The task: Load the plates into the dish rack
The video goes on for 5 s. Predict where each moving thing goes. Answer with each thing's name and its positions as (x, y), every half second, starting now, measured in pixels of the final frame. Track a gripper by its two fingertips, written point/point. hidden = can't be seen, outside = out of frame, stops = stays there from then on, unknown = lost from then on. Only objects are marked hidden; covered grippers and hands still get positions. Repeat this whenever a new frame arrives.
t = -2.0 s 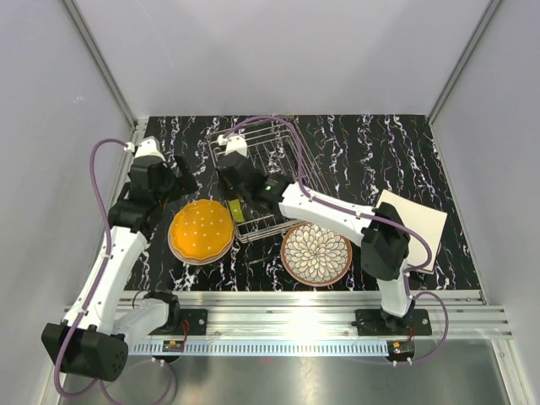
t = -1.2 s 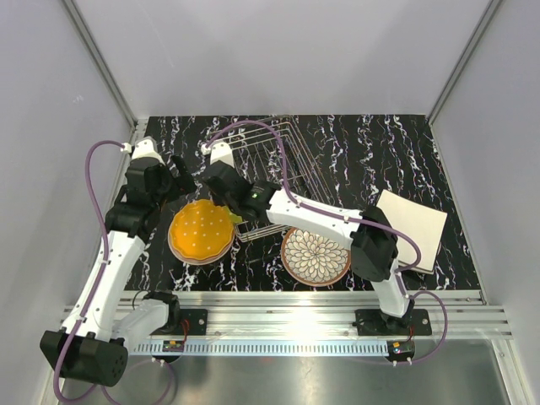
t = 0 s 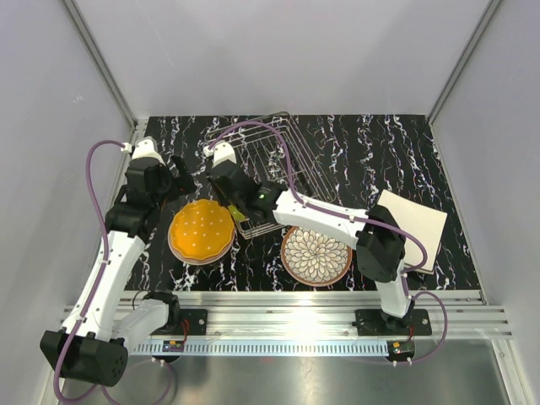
green dotted plate: (229, 190) (231, 187) (232, 183) (233, 181) (234, 178) (234, 176) (234, 162) (235, 146) (238, 166) (240, 182) (239, 187)
robot's left gripper: (161, 187)/(190, 177) (161, 187)/(190, 177) (161, 187)/(191, 177) (161, 187)/(191, 177) (161, 187)/(191, 177) (161, 187)/(191, 177) (175, 190)/(201, 179) (172, 189)/(197, 176) (171, 187)/(196, 175) stops
robot's right gripper: (218, 190)/(224, 188) (219, 188)/(225, 185) (224, 215)/(242, 203) (229, 209)/(243, 201) (235, 195)/(241, 192) (229, 190)/(235, 187) (228, 182)/(234, 179) (233, 162)/(239, 159) (238, 187)/(243, 184) (243, 199)/(248, 196) (232, 201)/(250, 189)

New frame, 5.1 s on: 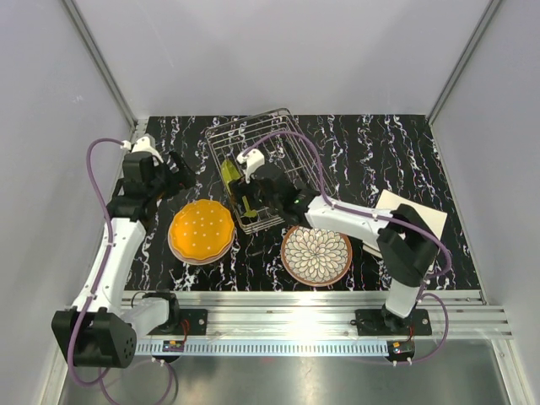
robot's left gripper: (168, 185)/(194, 174) (156, 193)/(183, 180) (136, 208)/(165, 191) (135, 208)/(162, 191) (138, 206)/(165, 189) (138, 205)/(166, 189) (128, 211)/(154, 190) (129, 211)/(154, 191) (128, 211)/(154, 191) (134, 213)/(159, 193) (154, 225)/(173, 202)
robot's right gripper: (232, 200)/(251, 187) (228, 196)/(237, 186) (214, 264)/(217, 251) (216, 266)/(218, 254) (216, 260)/(216, 258) (212, 259)/(213, 257) (206, 262)/(208, 244) (208, 258)/(208, 254) (202, 256)/(202, 255) (190, 249)/(190, 249) (190, 243)/(191, 243)

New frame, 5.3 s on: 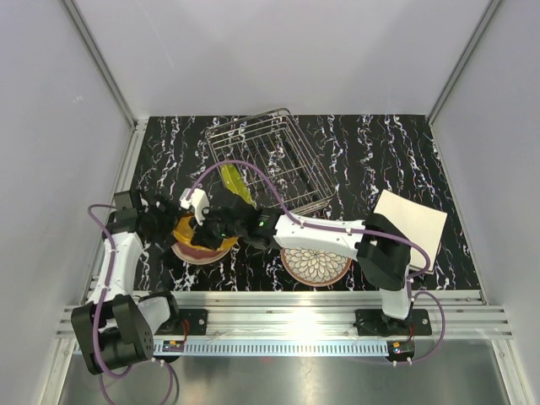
orange dotted plate: (205, 231) (206, 229) (207, 226) (207, 224) (204, 224) (221, 201) (254, 161) (256, 170) (256, 179) (254, 184) (250, 184)
robot's left gripper: (180, 236)/(192, 213) (183, 221)/(186, 215) (182, 222)/(185, 216) (181, 221)/(184, 216) (175, 219)/(184, 200) (141, 189)/(159, 166) (161, 206)/(187, 193) stops
robot's right gripper: (192, 241)/(192, 241) (194, 242)/(196, 238) (189, 248)/(204, 219) (204, 246)/(211, 231) (207, 241)/(210, 235) (224, 224)/(228, 216) (253, 179)/(260, 174) (256, 178)/(262, 175) (250, 185)/(256, 182) (247, 189)/(255, 186) (234, 178)/(249, 172)

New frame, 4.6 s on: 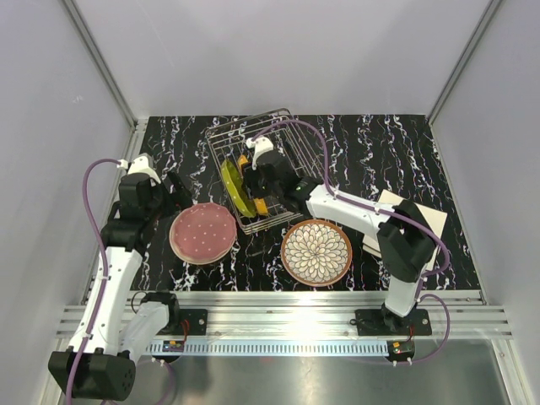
robot's left gripper: (162, 203)/(190, 193) (163, 203)/(191, 193) (159, 203)/(186, 192) (151, 203)/(178, 191) (149, 204)/(177, 190) (144, 204)/(172, 190) (143, 205)/(172, 190) (139, 209)/(167, 192) (153, 217)/(176, 198) (149, 227)/(170, 205) (147, 228)/(168, 205)
robot's right gripper: (243, 186)/(254, 182) (234, 179)/(249, 172) (243, 191)/(254, 183) (207, 268)/(212, 256) (201, 264)/(207, 252) (201, 265)/(206, 254) (200, 260)/(202, 256) (189, 249)/(190, 247) (182, 237)/(182, 237) (200, 271)/(207, 253) (202, 278)/(207, 262)

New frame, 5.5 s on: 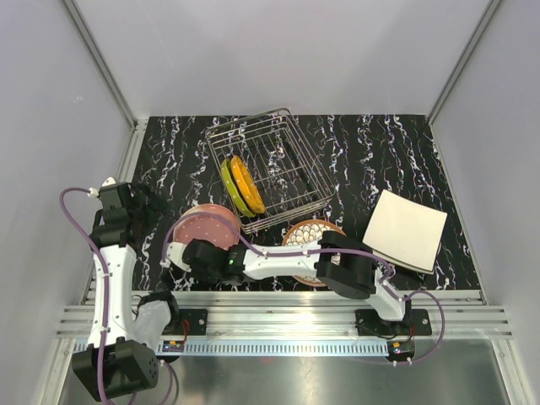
pink dotted plate: (207, 235) (208, 234) (207, 233) (208, 232) (208, 230) (209, 231) (211, 233) (211, 227) (222, 216) (264, 172) (274, 162)
robot's left gripper: (147, 227)/(168, 205) (147, 227)/(168, 205) (170, 239)/(187, 217) (184, 240)/(194, 223) (187, 233)/(190, 228) (187, 234)/(190, 229) (188, 236)/(191, 231) (169, 219)/(184, 200) (152, 208)/(172, 188) (157, 208)/(178, 189) (168, 201)/(190, 186)
robot's right gripper: (203, 269)/(203, 269) (199, 266)/(199, 266) (198, 253)/(198, 253) (197, 253)/(197, 253) (193, 257)/(202, 241) (191, 260)/(204, 235) (205, 254)/(209, 244) (207, 249)/(210, 242) (223, 243)/(227, 236) (272, 174)/(279, 169) (269, 168)/(275, 164)

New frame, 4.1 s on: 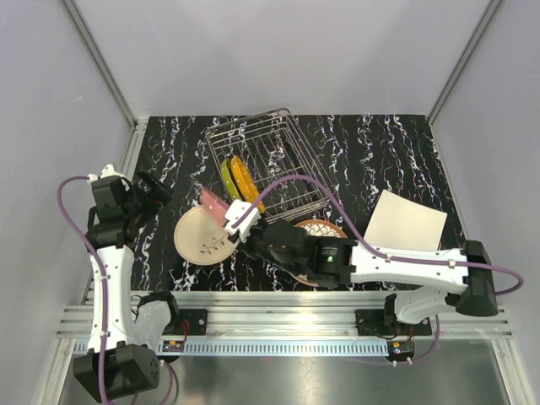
pink dotted plate: (224, 213) (278, 157) (268, 167) (258, 171) (260, 174) (258, 179) stops
robot's left gripper: (152, 209)/(173, 190) (162, 208)/(182, 190) (168, 201)/(190, 185) (167, 201)/(190, 186) (168, 200)/(190, 185) (169, 200)/(191, 185) (168, 201)/(190, 186) (163, 199)/(185, 184) (151, 201)/(174, 184) stops
robot's right gripper: (229, 230)/(234, 223) (283, 166)/(290, 161) (263, 174)/(269, 170) (252, 177)/(258, 173) (255, 176)/(261, 173) (253, 183)/(261, 178) (247, 176)/(259, 169) (230, 221)/(240, 210) (204, 271)/(208, 259) (204, 279)/(209, 261) (208, 271)/(211, 260)

